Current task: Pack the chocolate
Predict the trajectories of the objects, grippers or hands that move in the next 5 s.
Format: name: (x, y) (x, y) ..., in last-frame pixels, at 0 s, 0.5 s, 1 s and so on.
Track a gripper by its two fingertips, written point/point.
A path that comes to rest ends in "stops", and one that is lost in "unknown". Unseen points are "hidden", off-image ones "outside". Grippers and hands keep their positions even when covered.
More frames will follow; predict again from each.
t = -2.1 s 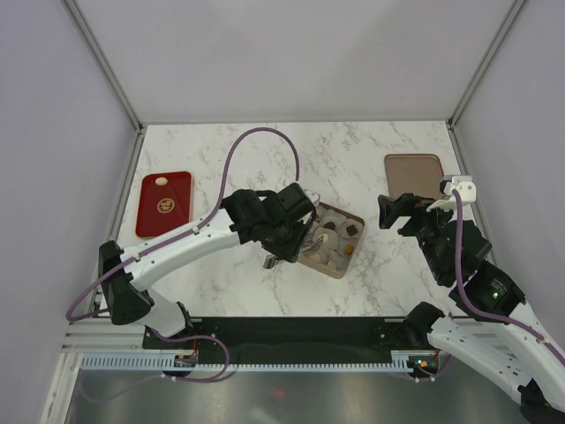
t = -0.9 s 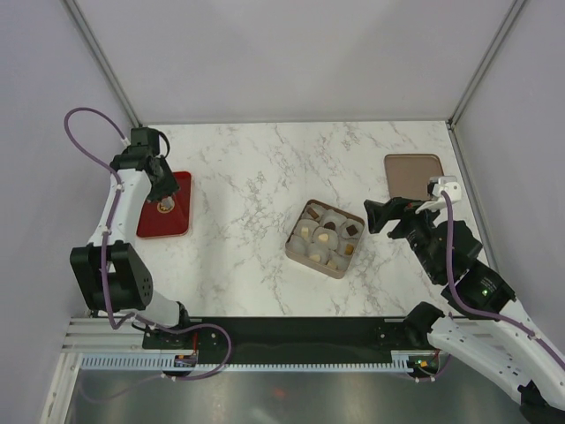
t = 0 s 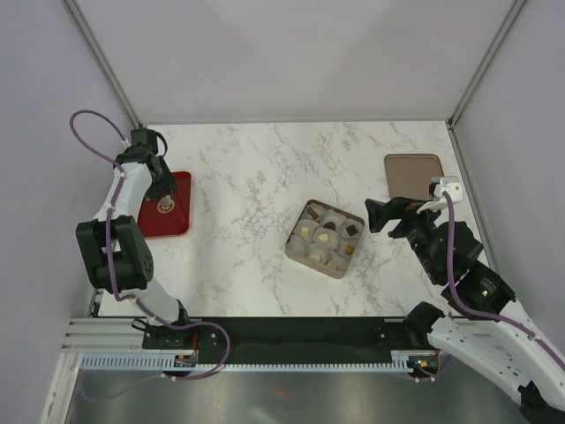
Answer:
metal tongs: (163, 187) (162, 187) (162, 189) (162, 189) (162, 188) (162, 188) (163, 190) (163, 190) (192, 194) (259, 218) (275, 248)
oval white chocolate: hidden hidden hidden hidden hidden hidden hidden hidden hidden (278, 196) (298, 229)
robot's left gripper: (158, 199)/(171, 192) (158, 198)/(170, 191) (161, 199)/(170, 194) (161, 203)/(169, 199) (157, 202)/(167, 196) (157, 199)/(168, 193) (158, 200)/(168, 196) (160, 205)/(169, 201) (186, 195)/(195, 193) (260, 230)/(269, 232) (266, 256)/(275, 259)

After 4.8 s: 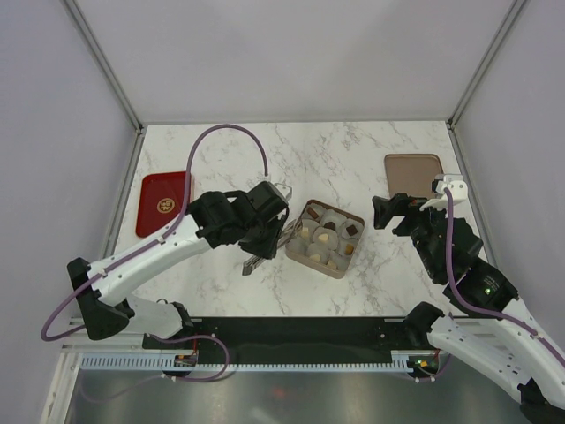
metal tongs: (274, 246) (278, 254) (279, 257) (284, 242) (259, 209) (235, 182) (238, 200) (240, 215) stops
oval white chocolate: (297, 226) (300, 236) (299, 247) stops
robot's left gripper: (266, 251)/(274, 254) (268, 258)/(278, 262) (268, 259)/(280, 264) (271, 250)/(283, 255) (246, 200)/(260, 201) (232, 194)/(244, 193) (233, 212)/(245, 212) (232, 230)/(249, 229) (230, 232)/(255, 230) (232, 204)/(261, 201) (232, 206)/(259, 206)
robot's right gripper: (375, 197)/(408, 197) (376, 196)/(409, 196) (377, 196)/(411, 196) (378, 196)/(412, 196) (376, 197)/(410, 196) (367, 198)/(400, 197) (367, 199)/(401, 197) (363, 202)/(395, 199) (360, 202)/(393, 200) (348, 180)/(381, 180) (382, 145)/(408, 149)

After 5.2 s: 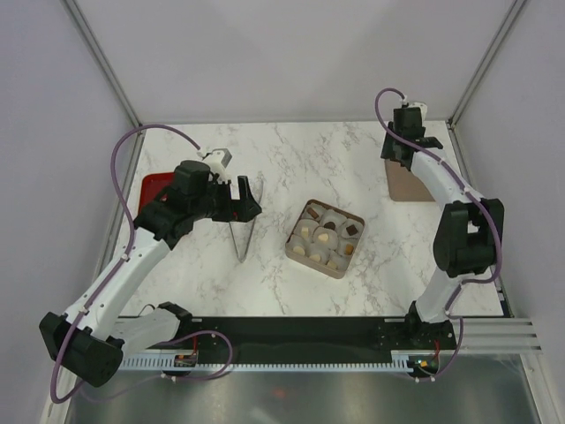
brown square tin lid: (416, 178) (416, 178) (416, 178) (375, 159) (333, 141) (313, 125) (311, 113) (308, 102) (305, 107) (292, 120) (301, 124)
robot's left gripper: (233, 207)/(260, 209) (235, 210)/(261, 213) (236, 211)/(262, 214) (238, 210)/(264, 212) (259, 188)/(278, 188) (286, 175)/(292, 168) (285, 162)/(284, 158) (271, 122)/(267, 125) (280, 113)/(271, 115) (288, 118)/(278, 112) (282, 126)/(279, 122)
robot's right gripper: (391, 153)/(408, 156) (390, 175)/(400, 176) (386, 180)/(393, 181) (381, 173)/(381, 173) (340, 130)/(340, 130) (308, 123)/(308, 123) (311, 106)/(311, 106) (318, 112)/(318, 112) (322, 120)/(322, 120) (309, 129)/(309, 129) (332, 125)/(332, 125)

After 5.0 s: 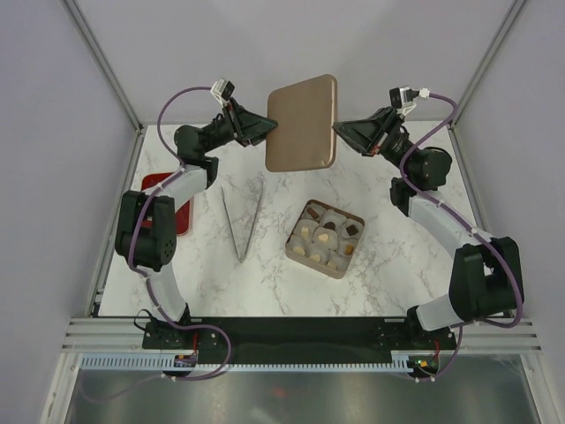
brown square tin lid: (302, 125) (300, 148) (314, 177) (328, 205) (321, 213) (320, 221) (320, 227) (321, 229) (321, 232) stops
robot's left gripper: (281, 127)/(278, 123) (284, 141)/(283, 139) (280, 167)/(277, 157) (260, 165)/(270, 152) (240, 194)/(259, 184) (272, 220)/(290, 215) (282, 228)/(295, 224) (287, 227)/(297, 224) (291, 227)/(301, 225) (290, 223)/(303, 220) (296, 222)/(305, 221)
robot's right gripper: (332, 125)/(332, 125) (321, 148)/(322, 150) (330, 171)/(331, 173) (344, 202)/(345, 204) (337, 203)/(337, 205) (335, 215)/(336, 217) (337, 220)/(338, 222) (342, 228)/(346, 235) (352, 225)/(359, 232) (358, 229)/(367, 235) (358, 229)/(367, 237)

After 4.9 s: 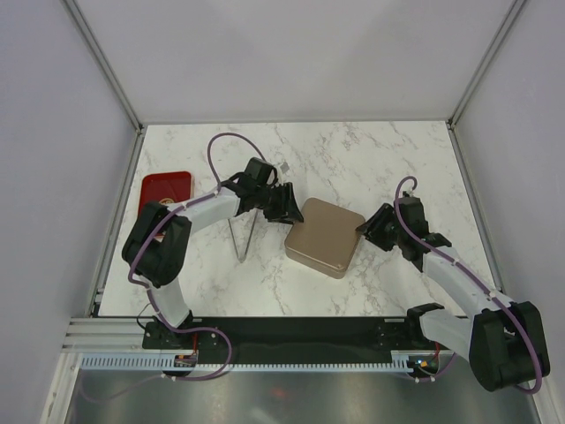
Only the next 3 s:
robot's left gripper: (294, 222)/(303, 220) (296, 224)/(305, 223) (292, 220)/(304, 219) (275, 192)/(297, 194) (236, 183)/(261, 193) (232, 186)/(257, 196) unknown
robot's right gripper: (358, 229)/(367, 236) (359, 231)/(364, 235) (358, 225)/(368, 231) (351, 204)/(376, 212) (363, 179)/(389, 181) (373, 179)/(401, 181) unknown

